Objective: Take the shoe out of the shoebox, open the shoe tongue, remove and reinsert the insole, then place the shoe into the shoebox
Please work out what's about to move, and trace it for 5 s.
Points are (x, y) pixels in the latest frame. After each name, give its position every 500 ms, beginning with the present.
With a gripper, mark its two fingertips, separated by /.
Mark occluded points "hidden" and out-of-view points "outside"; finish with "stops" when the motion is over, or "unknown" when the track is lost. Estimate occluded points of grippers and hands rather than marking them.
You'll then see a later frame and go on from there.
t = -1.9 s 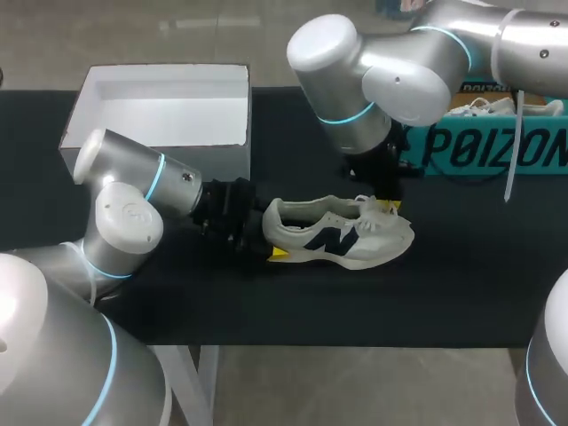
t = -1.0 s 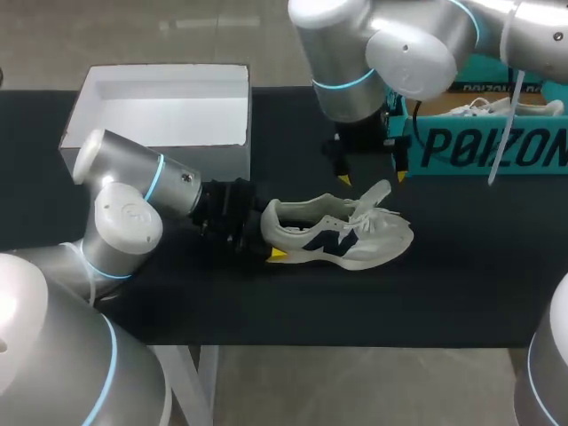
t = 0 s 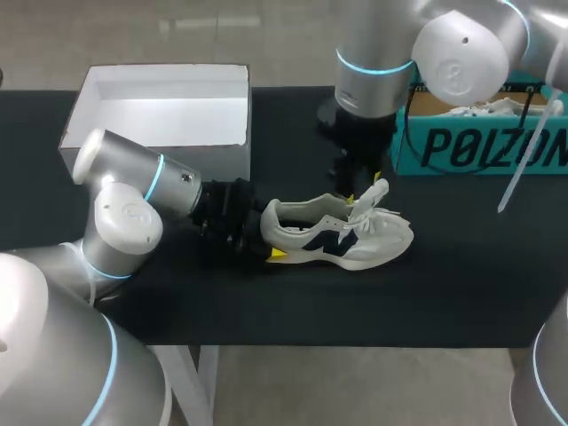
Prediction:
robot's right gripper: (348, 202)/(367, 185) (328, 191)/(328, 190) (321, 196)/(321, 196) (329, 215)/(329, 215) (327, 212)/(327, 212) (321, 218)/(321, 218) (324, 221)/(324, 221) (320, 227)/(320, 227) (326, 228)/(325, 217) (325, 241)/(324, 229) (322, 243)/(322, 235)

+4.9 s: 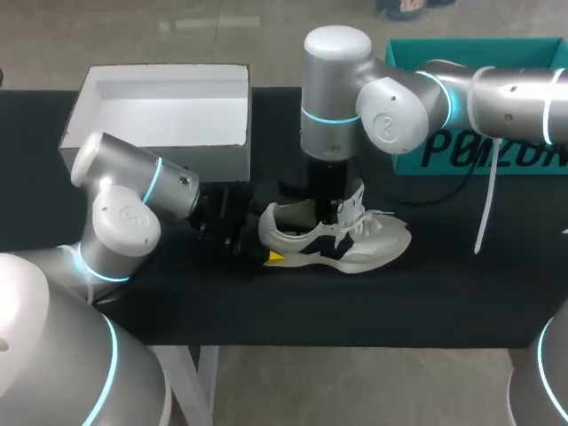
black and blue insole: (335, 241) (336, 241) (337, 235) (337, 221) (333, 202) (325, 183) (318, 159) (310, 135) (310, 114) (315, 96) (310, 79)
robot's right gripper: (322, 242)/(321, 234) (323, 240)/(323, 239) (321, 223)/(321, 222) (334, 205)/(334, 205) (338, 189)/(338, 189) (320, 179)/(320, 178) (302, 160)/(302, 159) (302, 122)/(302, 121) (317, 111)/(317, 110) (321, 84)/(321, 83) (323, 63)/(323, 63)

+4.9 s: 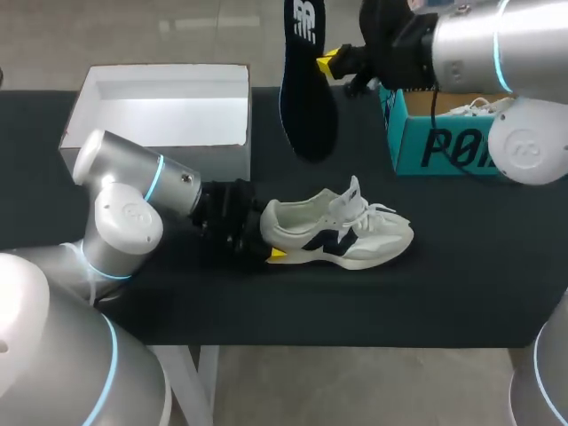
black and blue insole: (308, 79) (319, 78) (307, 94) (330, 123) (350, 145) (353, 153) stops
robot's left gripper: (287, 226)/(284, 255) (287, 226)/(284, 255) (287, 226)/(284, 255) (287, 226)/(284, 255) (287, 226)/(284, 255) (287, 226)/(284, 255) (287, 226)/(284, 255) (278, 215)/(275, 249) (281, 206)/(275, 240) (277, 195)/(265, 227) (281, 180)/(267, 210)
robot's right gripper: (319, 64)/(320, 64) (339, 65)/(339, 65) (323, 82)/(324, 81) (354, 108)/(354, 108) (369, 131)/(370, 130) (370, 139)/(371, 139) (366, 138)/(367, 138) stops

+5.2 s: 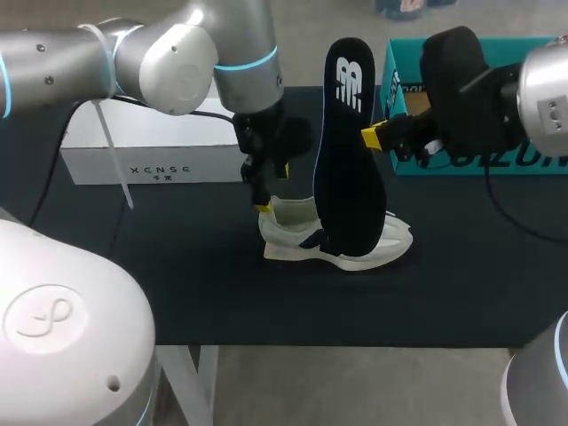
white sneaker: (335, 231) (335, 231) (335, 231) (335, 231) (330, 226) (321, 218) (312, 201) (316, 197) (324, 196) (332, 198) (337, 201)
robot's left gripper: (281, 181)/(268, 211) (286, 181)/(277, 212) (313, 179)/(305, 211) (326, 193)/(322, 216) (319, 205)/(319, 207) (309, 195)/(308, 197) (306, 170)/(304, 170) (318, 158)/(316, 158) (329, 162)/(327, 161) (331, 174)/(329, 174) (353, 166)/(325, 168)

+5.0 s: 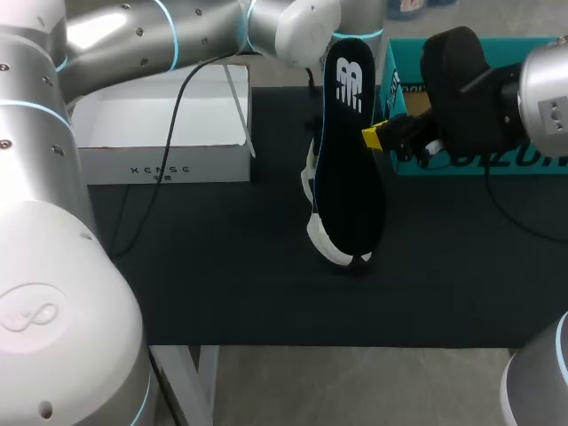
black and blue insole: (350, 153) (350, 153) (356, 148) (362, 136) (355, 122) (343, 112) (334, 113) (336, 116) (332, 119) (328, 123) (326, 123)
robot's left gripper: (353, 166)/(325, 168) (351, 124)/(313, 142) (346, 97)/(307, 124) (339, 81)/(303, 114) (318, 81)/(292, 120) (328, 85)/(312, 127) (334, 102)/(324, 124) (330, 113)/(324, 128) (330, 123)/(329, 125) (326, 123)/(326, 125) (329, 128)/(328, 130)
robot's right gripper: (366, 138)/(366, 138) (366, 138)/(366, 138) (367, 139)/(367, 139) (390, 114)/(390, 114) (384, 92)/(384, 92) (365, 86)/(365, 87) (353, 96)/(353, 97) (355, 91)/(355, 91) (353, 95)/(357, 100) (357, 83)/(387, 102) (349, 85)/(394, 91)

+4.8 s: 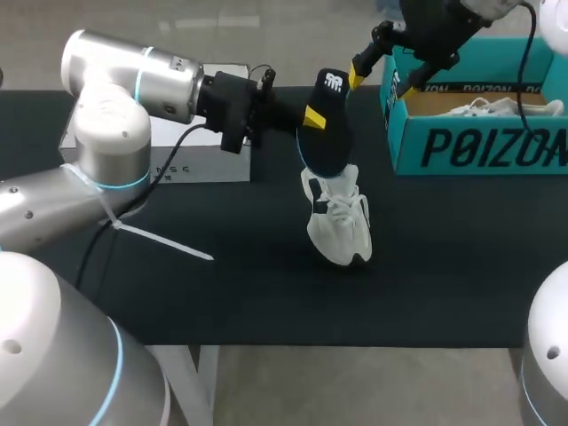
black and blue insole: (326, 123) (326, 123) (327, 123) (325, 118) (321, 112) (312, 101) (304, 87) (302, 73) (300, 67) (307, 69) (304, 63)
robot's left gripper: (324, 127)/(323, 129) (331, 128)/(331, 130) (330, 132)/(329, 134) (315, 124)/(314, 126) (312, 112)/(311, 115) (310, 102)/(310, 104) (299, 79)/(299, 82) (300, 73)/(300, 75) (297, 60)/(297, 61) (303, 61)/(303, 61) (303, 55)/(303, 53)
robot's right gripper: (352, 85)/(393, 95) (345, 87)/(392, 95) (321, 64)/(373, 68) (332, 66)/(383, 72) (340, 69)/(390, 76) (350, 62)/(400, 72) (365, 69)/(413, 80) (365, 71)/(413, 81) (360, 74)/(409, 83) (355, 71)/(406, 76) (335, 68)/(388, 69)

